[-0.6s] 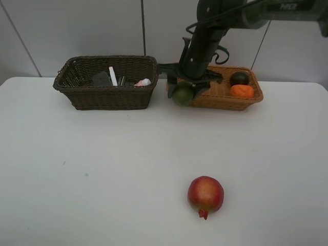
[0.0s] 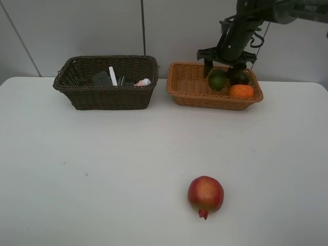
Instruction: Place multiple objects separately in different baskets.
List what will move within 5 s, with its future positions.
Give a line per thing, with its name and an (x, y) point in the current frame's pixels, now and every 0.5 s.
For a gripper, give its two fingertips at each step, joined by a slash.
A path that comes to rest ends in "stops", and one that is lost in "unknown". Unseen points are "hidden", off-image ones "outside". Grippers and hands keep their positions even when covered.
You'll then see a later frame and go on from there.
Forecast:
green lime: (217, 80) (208, 79) (202, 80) (204, 82) stops
black robot gripper: (206, 77)/(229, 78) (206, 73)/(235, 73) (203, 89)/(239, 85) (196, 148)/(236, 136) (192, 190)/(234, 173) (193, 194)/(231, 177) (192, 198)/(229, 181) (192, 204)/(227, 185) (193, 208)/(226, 189) (193, 211)/(225, 192) (193, 208)/(225, 189)

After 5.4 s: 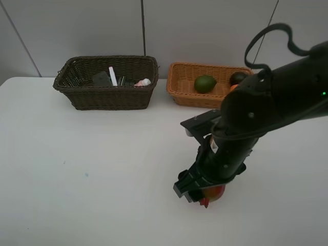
red pomegranate: (208, 185) (210, 83) (225, 76) (217, 88) stops
black robot gripper: (194, 201)/(225, 183) (189, 95)/(226, 82) (210, 79)/(240, 78) (207, 84)/(234, 85) (244, 61)/(278, 64) (293, 76)/(313, 78) outside outside outside outside outside

